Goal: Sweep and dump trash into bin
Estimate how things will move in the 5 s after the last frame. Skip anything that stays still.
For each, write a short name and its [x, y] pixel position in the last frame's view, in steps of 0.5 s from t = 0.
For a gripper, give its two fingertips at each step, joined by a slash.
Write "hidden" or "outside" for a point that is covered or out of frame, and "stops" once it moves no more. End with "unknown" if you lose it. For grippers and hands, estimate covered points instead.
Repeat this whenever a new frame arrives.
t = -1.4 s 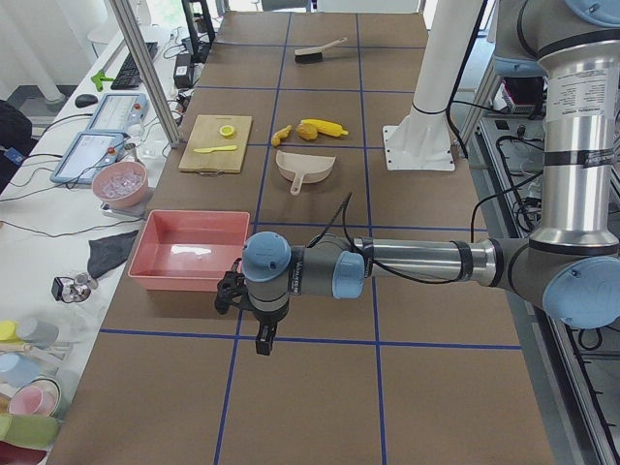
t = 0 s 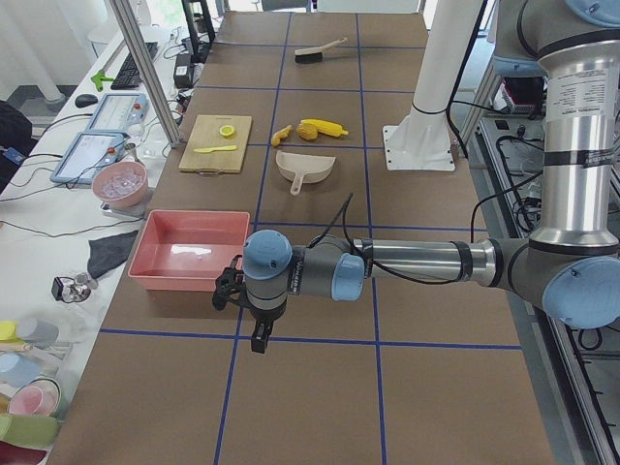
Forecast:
robot's left gripper: [263, 345]/[273, 310] [264, 347]/[274, 311] [262, 336]/[273, 301] [256, 284]/[271, 252] [245, 224]/[267, 200] [247, 171]/[270, 154] [257, 146]/[280, 134] [261, 143]/[286, 134] [268, 140]/[294, 134] [275, 142]/[301, 139] [283, 149]/[308, 149]
robot's right gripper: [315, 11]/[316, 2] [316, 11]/[316, 2] [316, 11]/[316, 3] [316, 11]/[316, 3] [321, 16]/[320, 9] [330, 31]/[327, 23] [335, 39]/[331, 32] [340, 45]/[336, 37] [343, 45]/[339, 37] [342, 49]/[339, 41] [343, 51]/[339, 44]

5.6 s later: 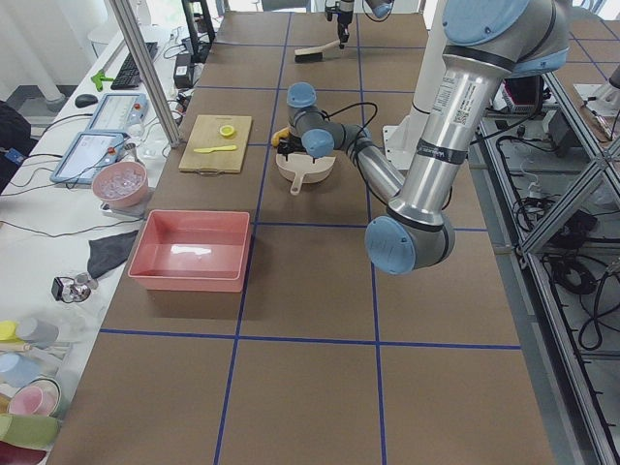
beige hand brush: [316, 52] [314, 55] [313, 57] [311, 59] [312, 67] [314, 75] [319, 92] [323, 108] [318, 113] [312, 118] [301, 124]
robot's left gripper: [288, 160]/[312, 163] [285, 174]/[309, 177] [282, 179]/[306, 182] [290, 182]/[313, 185] stops
robot's right gripper: [341, 51]/[340, 48] [341, 51]/[339, 49] [338, 50]/[337, 48] [340, 57]/[340, 54] [344, 65]/[345, 62] [345, 75]/[346, 72] [356, 97]/[356, 94] [355, 110]/[356, 106] [352, 116]/[353, 112] [344, 120]/[344, 116] [331, 127]/[332, 123]

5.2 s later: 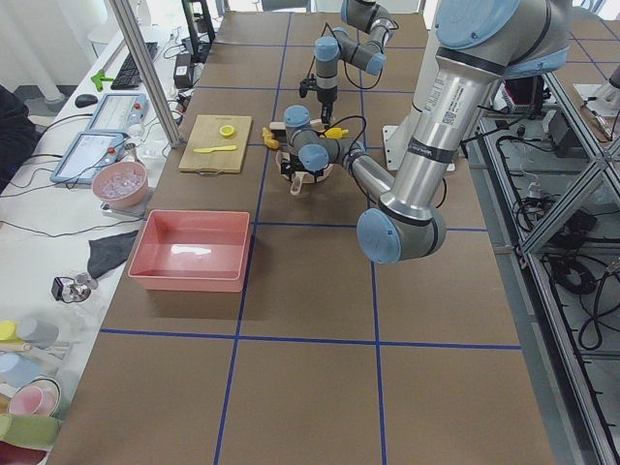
beige hand brush: [296, 127] [302, 123] [307, 119] [317, 119] [328, 119] [336, 119] [325, 121] [325, 126] [325, 130] [323, 134] [315, 136]
yellow toy corn: [325, 134] [325, 134] [325, 134] [325, 134] [325, 134] [325, 134] [325, 134] [319, 141] [313, 149] [308, 155] [307, 157]
robot's right gripper: [326, 129]/[327, 126] [326, 126]/[327, 122] [340, 118]/[340, 114] [357, 112]/[356, 108] [363, 105]/[362, 100] [370, 114]/[369, 110] [355, 118]/[355, 114] [352, 123]/[351, 119] [355, 131]/[354, 127] [355, 133]/[353, 130] [347, 133]/[345, 130]

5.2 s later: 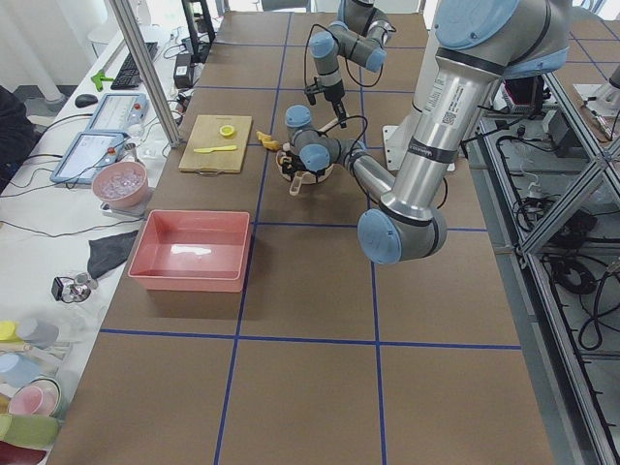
beige hand brush: [312, 137] [315, 120] [313, 109] [298, 109] [284, 109] [275, 114] [265, 120] [276, 118] [287, 116] [297, 114] [295, 107]
orange toy ginger root: [267, 140] [267, 140] [267, 140] [267, 140] [267, 140] [268, 141] [269, 142] [273, 143] [277, 144] stops
robot's right gripper: [344, 127]/[342, 124] [342, 109]/[341, 106] [345, 99]/[344, 95] [331, 95]/[329, 92] [316, 95]/[314, 92] [303, 97]/[300, 93] [296, 105]/[293, 101] [299, 105]/[295, 102] [311, 97]/[308, 94] [326, 95]/[322, 92] [332, 96]/[328, 93]

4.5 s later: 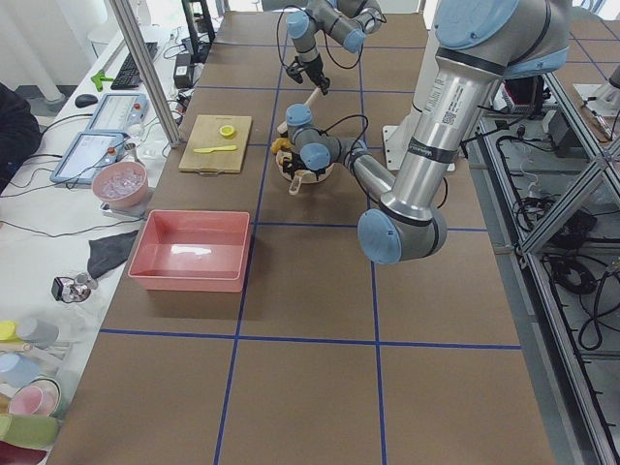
beige hand brush: [297, 114] [295, 107] [292, 100] [288, 98] [280, 109] [286, 116] [292, 122] [298, 128] stops
robot's right gripper: [326, 95]/[322, 92] [332, 96]/[328, 93] [328, 81]/[324, 78] [316, 76]/[312, 74] [313, 93]/[311, 90] [323, 105]/[321, 102] [325, 107]/[322, 104] [330, 115]/[328, 112] stops

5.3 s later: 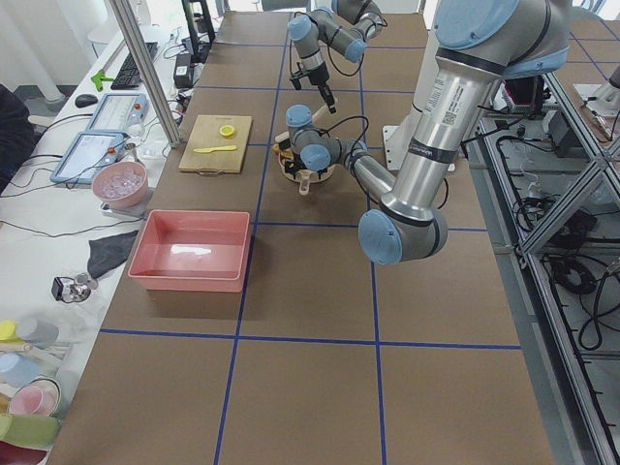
beige hand brush: [299, 129] [293, 128] [287, 128] [281, 127] [286, 133] [291, 139] [296, 131] [302, 119] [308, 109] [315, 113] [322, 117]
robot's right gripper: [334, 113]/[332, 110] [324, 99]/[323, 97] [320, 99]/[318, 96] [314, 112]/[311, 109] [312, 118]/[310, 115] [323, 127]/[322, 124] [327, 127]/[325, 124] [325, 104]/[323, 101] [341, 102]/[340, 98] [349, 113]/[350, 109] [358, 113]/[358, 109]

